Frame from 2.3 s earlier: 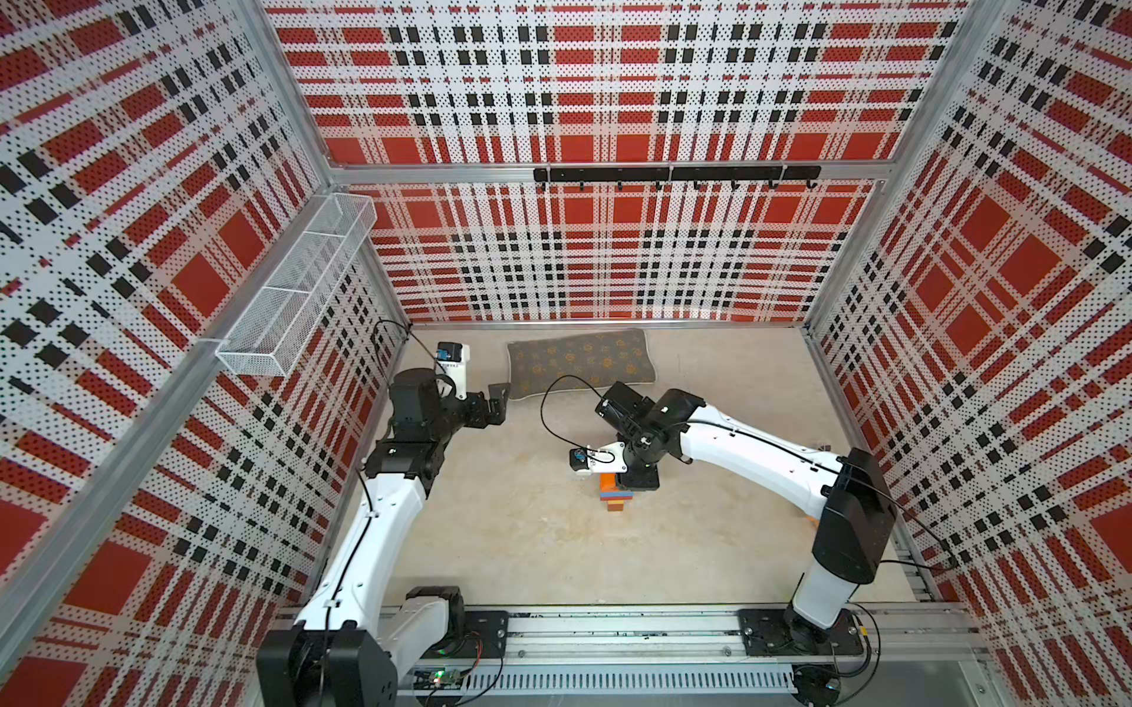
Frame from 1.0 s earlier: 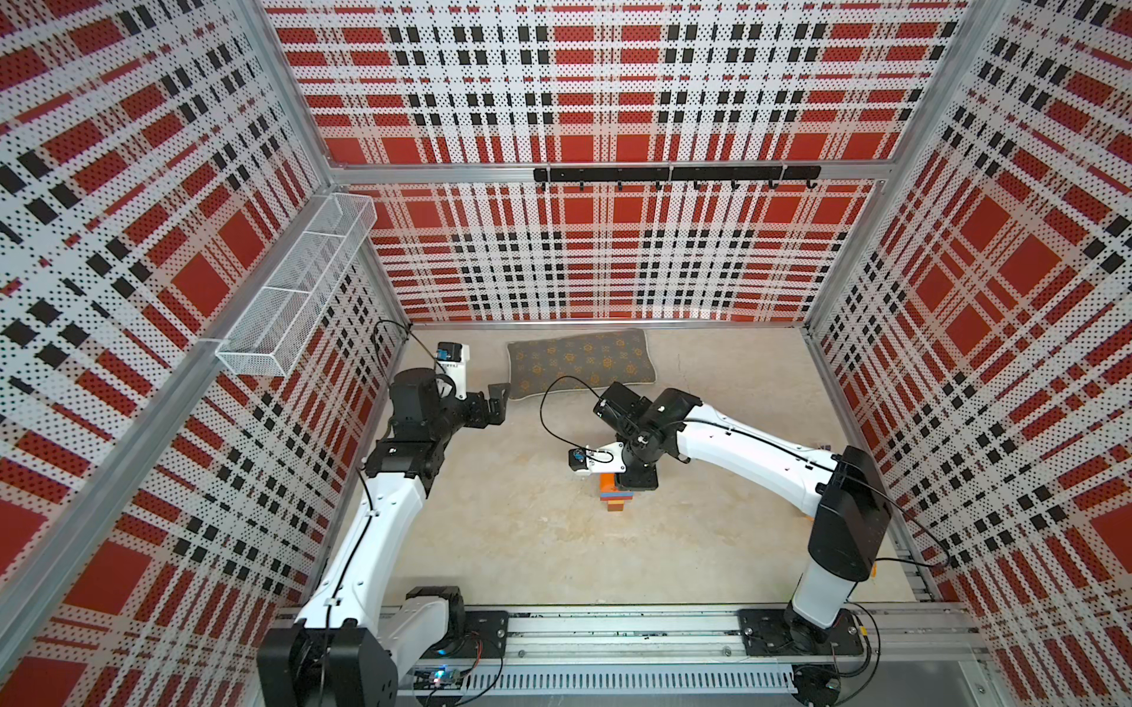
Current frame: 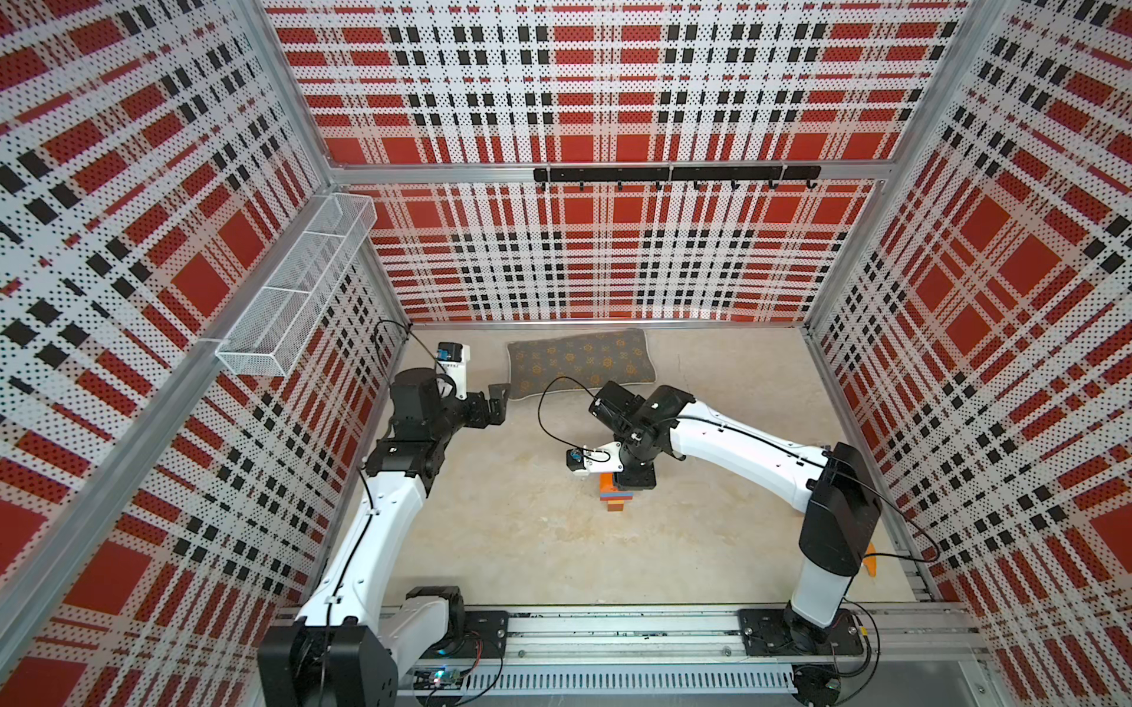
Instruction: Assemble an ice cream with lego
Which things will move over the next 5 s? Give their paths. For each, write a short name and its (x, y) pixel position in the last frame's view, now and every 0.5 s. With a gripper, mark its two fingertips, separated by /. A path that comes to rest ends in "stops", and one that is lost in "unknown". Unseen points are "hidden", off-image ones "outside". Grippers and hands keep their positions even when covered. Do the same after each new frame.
robot's right gripper: (622, 489)/(621, 473) (623, 493)/(622, 474) (625, 501)/(623, 478) (632, 495)/(631, 466) (644, 491)/(658, 463) (613, 535)/(641, 521) (591, 534)/(623, 524) (593, 526)/(628, 519) (600, 522)/(634, 519) (598, 507)/(629, 506) (600, 505)/(619, 504)

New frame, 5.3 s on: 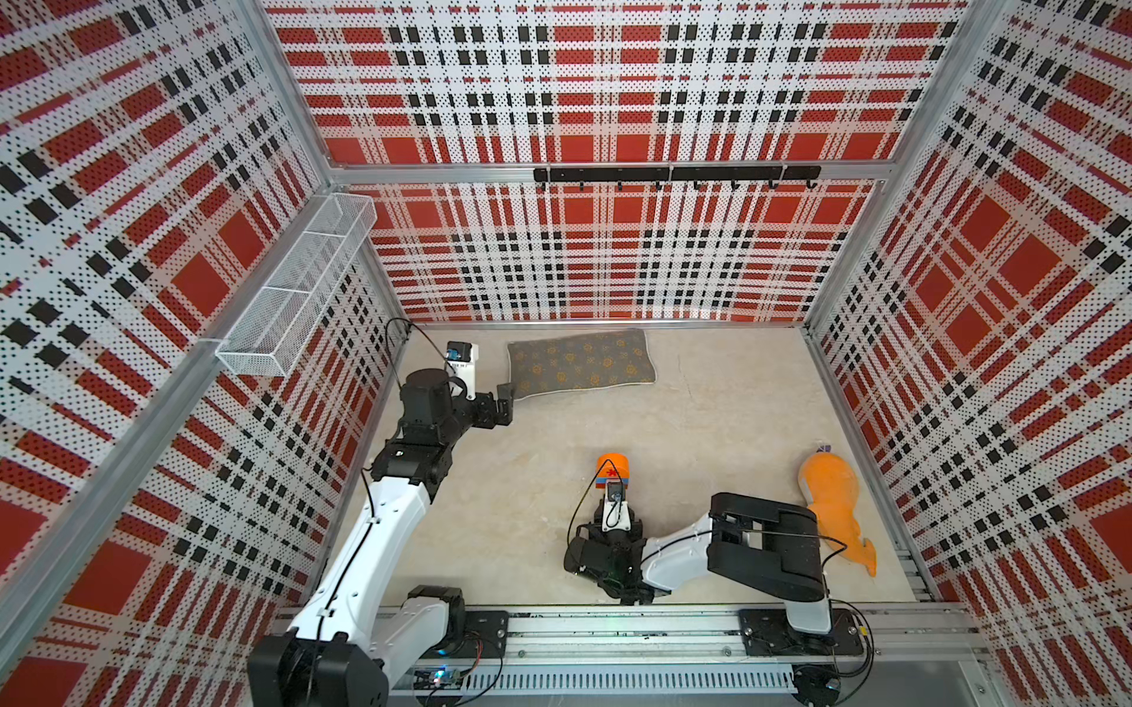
orange rounded lego piece: (612, 465) (612, 465) (605, 467) (615, 451) (646, 410) hidden hidden hidden (626, 447) stops
blue, red, yellow and brown lego stack: (612, 491) (612, 491) (608, 495) (619, 481) (642, 440) (634, 459) (631, 477) stops
robot's left gripper: (470, 382)/(516, 386) (471, 382)/(516, 387) (471, 382)/(516, 387) (471, 383)/(516, 388) (470, 386)/(516, 391) (470, 387)/(515, 391) (468, 388)/(513, 391) (467, 388)/(511, 391) (446, 368)/(495, 370) (412, 441)/(459, 426) (430, 411)/(475, 401)
robot's right gripper: (601, 505)/(617, 504) (602, 505)/(616, 504) (606, 509)/(620, 506) (617, 498)/(632, 495) (639, 469)/(656, 467) (637, 475)/(652, 473) (634, 498)/(648, 496) (625, 494)/(652, 491) (708, 396)/(743, 393) (740, 428)/(770, 427) (735, 413)/(777, 411)

